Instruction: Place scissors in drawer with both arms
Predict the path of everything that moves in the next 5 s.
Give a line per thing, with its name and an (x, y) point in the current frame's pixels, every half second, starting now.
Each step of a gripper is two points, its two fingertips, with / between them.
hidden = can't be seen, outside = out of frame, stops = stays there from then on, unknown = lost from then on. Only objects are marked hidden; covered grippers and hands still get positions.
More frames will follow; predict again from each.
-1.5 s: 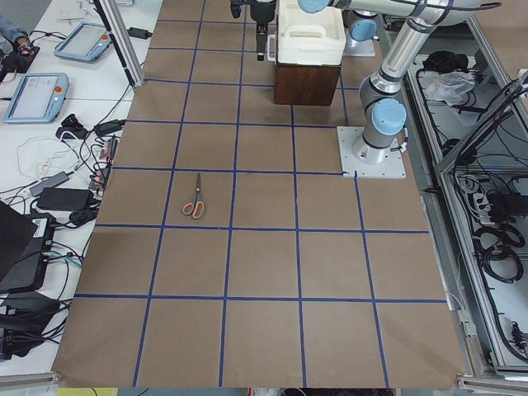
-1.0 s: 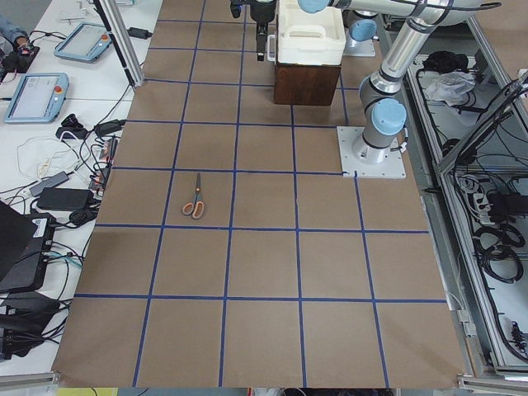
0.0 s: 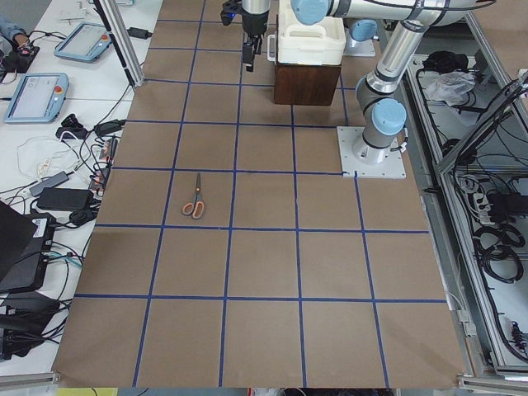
orange-handled scissors: (196, 200) (196, 200) (196, 200) (196, 200) (196, 200) (196, 200) (196, 200) (195, 201) (194, 203) (192, 201) (191, 190)
robot's left gripper: (240, 85)/(251, 69) (211, 122)/(233, 113) (192, 146)/(216, 148) (184, 179)/(206, 184) (188, 191)/(208, 195) (188, 194)/(208, 197) (189, 195)/(208, 197) (190, 197)/(206, 198) (193, 200)/(202, 201) (190, 197)/(199, 198) (189, 186)/(197, 187)
robot's right gripper: outside (237, 7)/(255, 2) (243, 32)/(262, 26) (247, 46)/(265, 40) (250, 51)/(268, 44) (252, 51)/(270, 45) (253, 54)/(271, 47) (254, 55)/(272, 48) (255, 56)/(272, 49) stops

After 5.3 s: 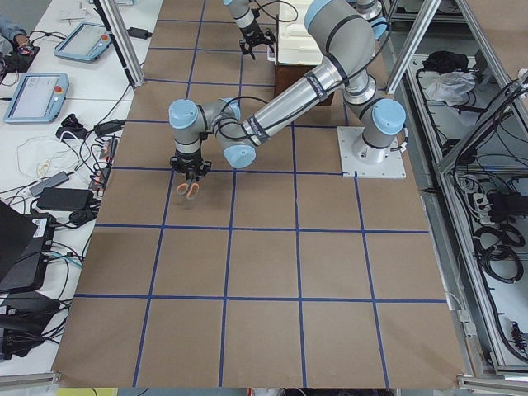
orange-handled scissors: (191, 182) (191, 173) (192, 162) (194, 151) (196, 141) (200, 128) (203, 123) (206, 122) (209, 121) (210, 117) (211, 112)
wooden drawer with white handle: (293, 54) (293, 54) (290, 54) (286, 54) (282, 54) (276, 54) (272, 54) (269, 54) (267, 54) (264, 54) (260, 54)
robot's left gripper: (189, 179)/(198, 180) (190, 170)/(198, 171) (192, 159)/(201, 160) (194, 150)/(202, 151) (196, 135)/(205, 137) (199, 124)/(208, 125) (203, 117)/(211, 117) (206, 117)/(215, 117) (208, 119)/(217, 119) (209, 115)/(218, 115) (210, 109)/(218, 109)
robot's right gripper: (256, 60)/(273, 52) (256, 60)/(273, 53) (248, 60)/(265, 55) (243, 59)/(261, 53) (239, 56)/(258, 51) (234, 57)/(252, 52) (231, 58)/(249, 52) (228, 56)/(247, 51) (225, 56)/(244, 51) (223, 54)/(241, 50) (221, 55)/(239, 50)

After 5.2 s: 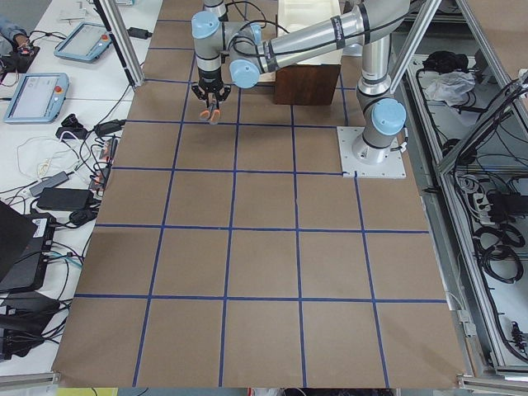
orange-handled scissors: (211, 110) (212, 107) (213, 104) (215, 100) (217, 97) (219, 94) (223, 86) (229, 75) (236, 65) (246, 58) (255, 51)
robot's left gripper: (209, 108)/(218, 108) (210, 107)/(219, 108) (211, 104)/(220, 104) (215, 93)/(224, 94) (217, 91)/(225, 92) (218, 92)/(226, 93) (219, 91)/(227, 91) (222, 80)/(231, 81) (236, 59)/(244, 59) (249, 50)/(256, 50) (253, 50)/(260, 49)
robot's right gripper: (219, 55)/(238, 51) (218, 55)/(236, 50) (217, 55)/(235, 50) (214, 55)/(232, 51) (214, 56)/(232, 51) (215, 47)/(234, 43) (219, 25)/(236, 17) outside outside outside outside

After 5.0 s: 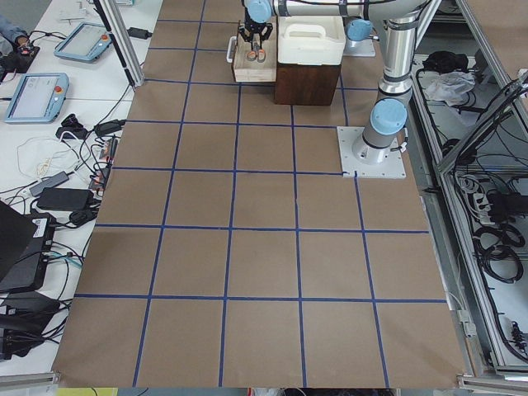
robot's left gripper: (253, 50)/(261, 49) (254, 54)/(261, 53) (254, 56)/(261, 55) (255, 57)/(262, 56) (258, 52)/(266, 50) (256, 50)/(266, 48) (245, 40)/(255, 40) (233, 44)/(245, 41) (226, 62)/(240, 55) (230, 71)/(243, 56) (243, 68)/(246, 51)

